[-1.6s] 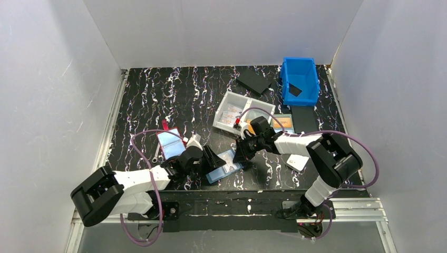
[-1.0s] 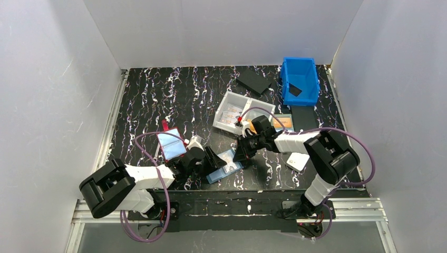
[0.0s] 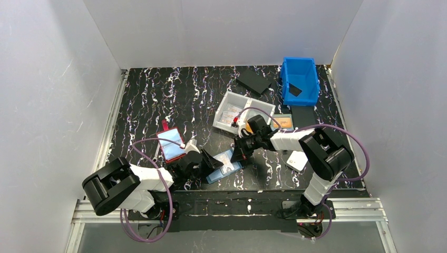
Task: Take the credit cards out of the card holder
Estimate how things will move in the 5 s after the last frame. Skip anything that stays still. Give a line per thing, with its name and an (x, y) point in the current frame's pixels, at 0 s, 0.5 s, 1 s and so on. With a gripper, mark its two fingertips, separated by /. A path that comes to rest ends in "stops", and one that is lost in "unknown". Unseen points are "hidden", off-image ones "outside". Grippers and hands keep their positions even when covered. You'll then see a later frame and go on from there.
silver credit card: (226, 164) (224, 164) (222, 165) (219, 166) (217, 167) (216, 166) (213, 164) (213, 163) (219, 152) (225, 141) (227, 132)
robot's left gripper: (220, 166)/(222, 164) (219, 166)/(220, 166) (216, 168)/(216, 168) (212, 169)/(212, 169) (211, 169)/(211, 169) (210, 167)/(210, 167) (208, 164)/(208, 164) (209, 162)/(209, 162) (216, 148)/(216, 148) (220, 143)/(220, 143) (209, 148)/(216, 146)
robot's right gripper: (231, 161)/(231, 161) (230, 161)/(230, 161) (228, 163)/(228, 163) (227, 163)/(227, 163) (227, 163)/(228, 163) (227, 163)/(228, 163) (227, 166)/(229, 163) (228, 159)/(230, 153) (229, 152)/(230, 147) (226, 142)/(226, 141) (226, 126)/(226, 126)

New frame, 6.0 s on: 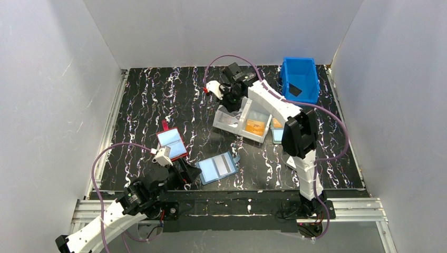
robot's left gripper: (187, 173)/(200, 171) (186, 174)/(199, 171) (185, 174)/(199, 172) (185, 174)/(198, 171) (185, 174)/(199, 171) (192, 171)/(203, 166) (199, 174)/(211, 168) (209, 171)/(224, 168) (212, 171)/(230, 170) (214, 171)/(231, 170) (210, 171)/(214, 171)
robot's right gripper: (230, 110)/(230, 110) (230, 115)/(230, 115) (229, 118)/(229, 117) (229, 118)/(229, 117) (231, 113)/(233, 109) (236, 121)/(239, 110) (259, 136)/(264, 122) (258, 145)/(264, 131) (258, 149)/(264, 137) (249, 154)/(251, 149) (232, 164)/(233, 164)

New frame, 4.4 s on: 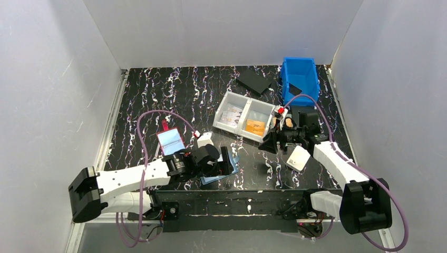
robot's left gripper: (213, 170)/(232, 169) (212, 171)/(224, 169) (211, 171)/(215, 170) (216, 171)/(219, 171) (216, 171)/(219, 171) (216, 171)/(219, 171) (216, 172)/(224, 171) (216, 172)/(221, 171) (217, 171)/(219, 171) (217, 171)/(222, 170) (214, 172)/(225, 168)
robot's right gripper: (259, 147)/(263, 138) (239, 163)/(240, 162) (229, 164)/(230, 163) (227, 167)/(229, 165) (227, 166)/(229, 163) (227, 166)/(230, 163) (225, 169)/(227, 168) (227, 165)/(230, 164) (227, 166)/(229, 165) stops

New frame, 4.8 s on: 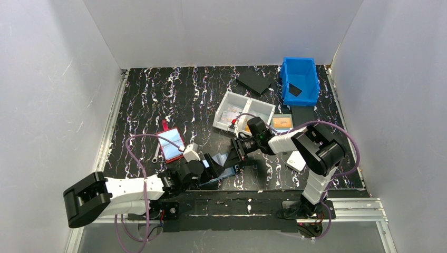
robot's left gripper: (212, 172)/(223, 168) (210, 173)/(222, 169) (211, 172)/(221, 169) (213, 172)/(220, 170) (215, 171)/(225, 170) (222, 170)/(234, 169) (225, 169)/(234, 169) (222, 173)/(230, 171) (218, 174)/(225, 171) (214, 175)/(221, 171) (208, 172)/(214, 168)

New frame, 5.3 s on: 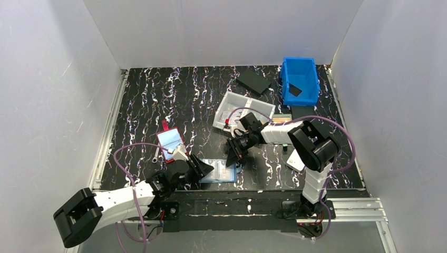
blue card holder: (218, 171) (216, 171) (217, 163) (219, 163) (220, 161) (222, 158) (218, 154) (210, 154) (213, 165) (211, 167) (210, 167)
silver credit card: (224, 170) (222, 169) (223, 162) (224, 162) (224, 160) (224, 156) (225, 157) (224, 161) (227, 160) (229, 159) (231, 158)
robot's left gripper: (207, 171)/(212, 168) (209, 169)/(209, 169) (211, 162)/(211, 162) (215, 163)/(215, 163) (217, 160)/(217, 160) (219, 157)/(219, 157) (219, 156)/(219, 156) (215, 151)/(215, 151) (211, 156)/(211, 156) (198, 169)/(203, 164) (193, 172)/(205, 167)
robot's right gripper: (227, 165)/(228, 164) (227, 165)/(228, 163) (229, 169)/(228, 166) (230, 169)/(230, 165) (225, 164)/(226, 162) (224, 158)/(224, 158) (225, 156)/(225, 156) (227, 160)/(227, 160) (231, 162)/(231, 162) (233, 160)/(233, 160) (236, 159)/(236, 159)

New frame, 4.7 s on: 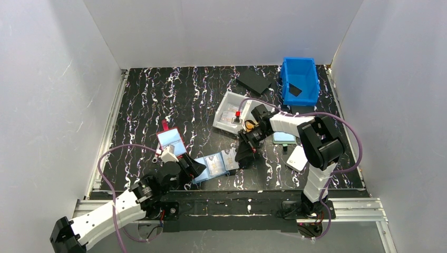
silver credit card: (230, 159) (232, 157) (233, 155) (233, 155) (232, 157) (234, 166) (238, 171) stops
robot's left gripper: (193, 173)/(204, 167) (201, 166)/(211, 162) (217, 161)/(228, 159) (232, 161)/(233, 161) (231, 163)/(231, 163) (232, 176)/(232, 176) (236, 177)/(236, 177) (235, 178)/(235, 178) (233, 179)/(233, 179) (234, 178)/(234, 178) (236, 177)/(236, 177)
robot's right gripper: (235, 160)/(235, 160) (239, 156)/(239, 156) (239, 156)/(239, 156) (239, 156)/(239, 156) (240, 156)/(240, 154) (246, 161)/(242, 155) (245, 165)/(241, 161) (245, 169)/(240, 164) (245, 164)/(242, 159) stops

